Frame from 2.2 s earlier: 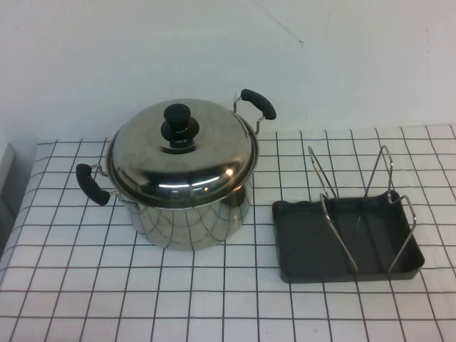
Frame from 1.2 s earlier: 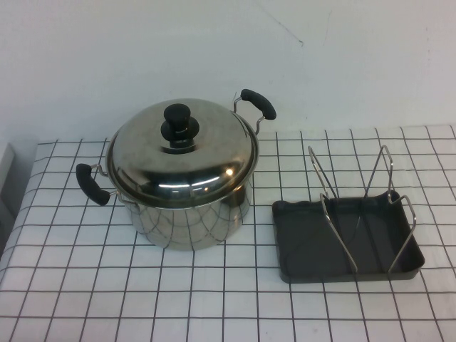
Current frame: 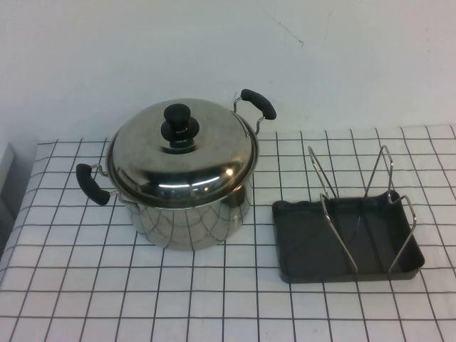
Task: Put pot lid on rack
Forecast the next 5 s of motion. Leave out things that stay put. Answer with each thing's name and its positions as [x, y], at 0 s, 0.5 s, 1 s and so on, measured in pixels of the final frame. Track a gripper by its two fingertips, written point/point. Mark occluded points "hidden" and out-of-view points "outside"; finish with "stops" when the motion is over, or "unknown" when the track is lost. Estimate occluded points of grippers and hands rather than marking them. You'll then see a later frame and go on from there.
steel pot lid with black knob: [182, 152] [182, 152] [182, 152] [182, 152] [182, 152] [182, 152] [182, 152] [182, 152] [182, 152] [182, 147] [177, 111]
robot's left gripper: outside outside outside outside outside [59, 118]/[59, 118] [144, 97]/[171, 103] [165, 102]/[207, 108] [162, 106]/[199, 106] [169, 115]/[196, 118] [159, 67]/[184, 69]

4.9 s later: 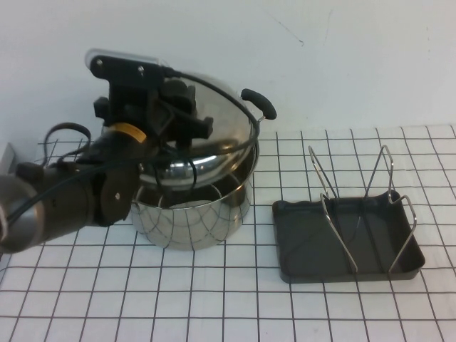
steel pot lid with black knob: [180, 130] [259, 95] [399, 100] [442, 185] [449, 153] [437, 119] [395, 117] [360, 140] [358, 168] [368, 187] [366, 187]
robot's left gripper: [166, 87]/[189, 89] outside outside outside outside [347, 202]/[371, 220] [184, 266]/[185, 267] [147, 319]/[147, 319] [154, 314]/[154, 315] [134, 321]/[134, 321] [27, 337]/[28, 337]
robot's right gripper: outside outside outside outside outside outside [358, 143]/[365, 141] [331, 173]/[339, 170] [322, 187]/[344, 179] [366, 135]/[407, 118] outside

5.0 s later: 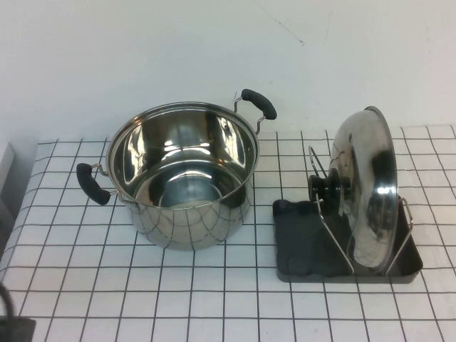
robot's left gripper: [27, 337]/[28, 337] [40, 303]/[40, 303] [52, 307]/[52, 308] [50, 313]/[50, 313] [5, 218]/[5, 218] outside outside stops

